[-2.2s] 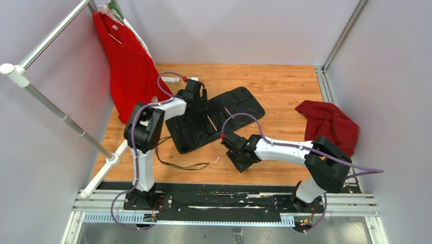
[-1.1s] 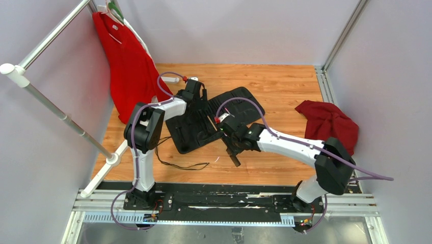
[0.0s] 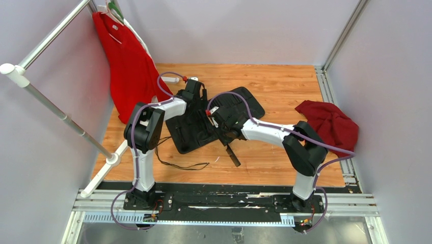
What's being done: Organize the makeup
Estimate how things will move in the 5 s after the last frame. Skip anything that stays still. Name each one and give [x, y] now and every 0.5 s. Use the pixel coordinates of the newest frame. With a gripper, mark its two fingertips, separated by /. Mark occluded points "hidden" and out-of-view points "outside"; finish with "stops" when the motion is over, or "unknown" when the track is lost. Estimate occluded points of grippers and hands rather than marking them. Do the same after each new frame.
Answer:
black makeup comb brush: [231, 154] [231, 154] [231, 154] [232, 153] [234, 146] [237, 122] [241, 123] [237, 126] [234, 127] stops
robot's right gripper: [223, 141]/[228, 137] [223, 141]/[228, 137] [224, 142]/[228, 140] [225, 142]/[226, 142] [228, 139]/[228, 139] [233, 102]/[234, 102] [234, 115]/[235, 114] [229, 120]/[230, 119] [228, 122]/[229, 122] stops

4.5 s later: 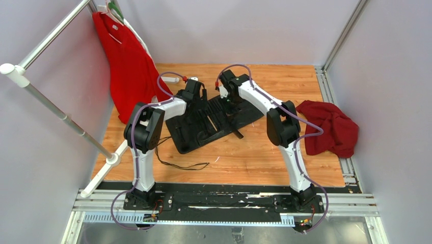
black makeup comb brush: [232, 127] [232, 127] [232, 127] [232, 127] [231, 126] [230, 124] [229, 123] [227, 120] [225, 117] stops
robot's right gripper: [227, 122]/[228, 122] [226, 122]/[227, 122] [227, 121]/[228, 121] [228, 122]/[228, 122] [227, 120]/[228, 120] [225, 119]/[226, 119] [224, 118]/[225, 118] [222, 115]/[223, 114] [220, 111]/[220, 111] [218, 112]/[222, 110] [223, 107]/[228, 104]

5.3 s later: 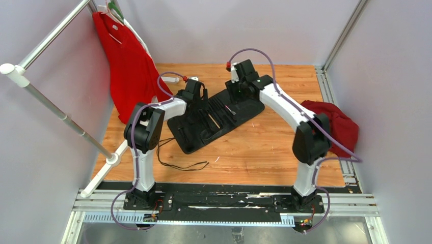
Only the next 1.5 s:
robot's left gripper: [189, 108]/[206, 106] [185, 109]/[202, 107] [185, 95]/[204, 94] [161, 100]/[182, 97]
robot's right gripper: [232, 101]/[239, 98] [247, 104]/[257, 101] [256, 101]/[267, 99] [280, 105]/[292, 107]

